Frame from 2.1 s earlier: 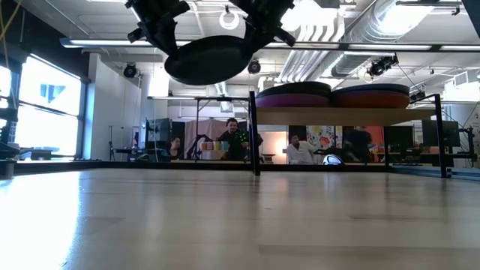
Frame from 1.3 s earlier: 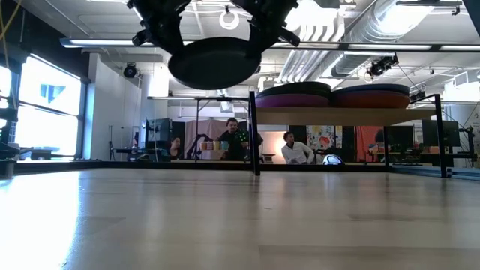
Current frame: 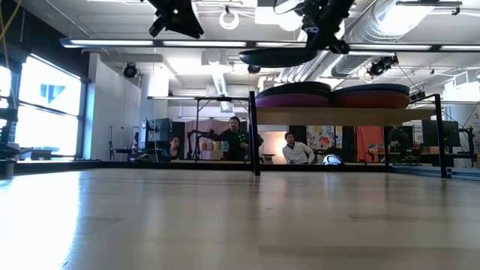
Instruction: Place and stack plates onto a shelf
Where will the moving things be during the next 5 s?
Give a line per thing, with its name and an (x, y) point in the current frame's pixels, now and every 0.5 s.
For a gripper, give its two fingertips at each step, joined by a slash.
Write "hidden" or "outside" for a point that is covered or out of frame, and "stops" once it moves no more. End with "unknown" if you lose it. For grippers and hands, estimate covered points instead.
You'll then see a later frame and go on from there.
dark green plate: (278, 58) (283, 50) (280, 43) (285, 55) (289, 68) (291, 76) (292, 80) (293, 83) (293, 86) stops
robot's right gripper: (304, 59)/(304, 59) (313, 54)/(313, 54) (304, 53)/(304, 53) (316, 59)/(316, 59) (321, 79)/(321, 79) (322, 81)/(322, 81) (321, 81)/(321, 81) (321, 81)/(324, 83) (320, 76)/(326, 80) (333, 73)/(339, 77) (344, 80)/(352, 83)

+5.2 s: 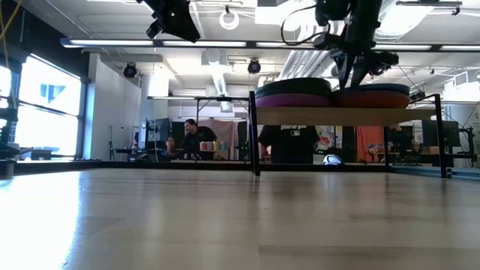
robot's left gripper: (196, 42)/(199, 39) (196, 42)/(199, 39) (196, 42)/(199, 39) (196, 42)/(199, 39) (196, 42)/(198, 40) (193, 45)/(196, 42) (180, 25)/(182, 22) (146, 20)/(147, 17) (137, 56)/(138, 53) (141, 96)/(142, 93) (140, 103)/(140, 101)
robot's right gripper: (343, 89)/(350, 91) (350, 98)/(358, 99) (333, 92)/(341, 95) (316, 94)/(324, 96) (303, 99)/(310, 102) (298, 93)/(306, 97) (267, 11)/(271, 18) (295, 1)/(297, 7) (317, 21)/(318, 29) (331, 38)/(330, 48) (346, 63)/(344, 72)

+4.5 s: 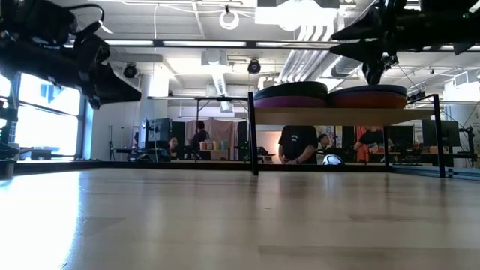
robot's left gripper: (141, 96)/(142, 93) (140, 103)/(140, 101) (139, 104)/(140, 103) (139, 105)/(140, 103) (139, 84)/(139, 82) (130, 53)/(127, 49) (125, 42)/(122, 38) stops
robot's right gripper: (331, 38)/(330, 48) (346, 63)/(344, 72) (359, 97)/(357, 105) (365, 114)/(364, 122) (370, 95)/(367, 103) (373, 67)/(369, 76) (378, 51)/(374, 60) (378, 60)/(374, 69) stops

